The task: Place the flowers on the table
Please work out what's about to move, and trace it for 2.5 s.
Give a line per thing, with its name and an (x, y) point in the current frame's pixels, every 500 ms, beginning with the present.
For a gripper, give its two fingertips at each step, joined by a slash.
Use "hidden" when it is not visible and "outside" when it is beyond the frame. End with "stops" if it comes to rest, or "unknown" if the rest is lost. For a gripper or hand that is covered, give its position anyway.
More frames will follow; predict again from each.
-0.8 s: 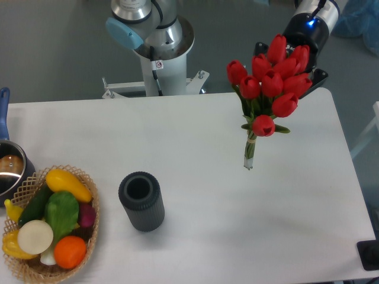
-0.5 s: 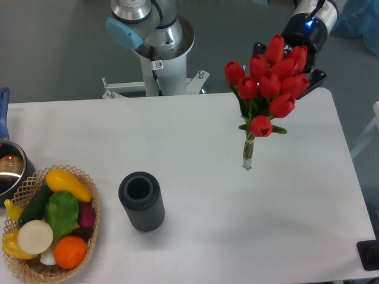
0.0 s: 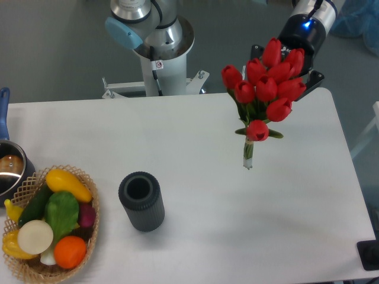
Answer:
red tulip bouquet: (263, 95) (255, 106) (234, 152) (215, 199) (212, 210) (212, 210)
gripper: (273, 111)/(253, 102) (272, 116)/(253, 108) (251, 136)/(234, 130) (242, 154)/(226, 146) (242, 164)/(227, 156) (253, 170)/(222, 154)

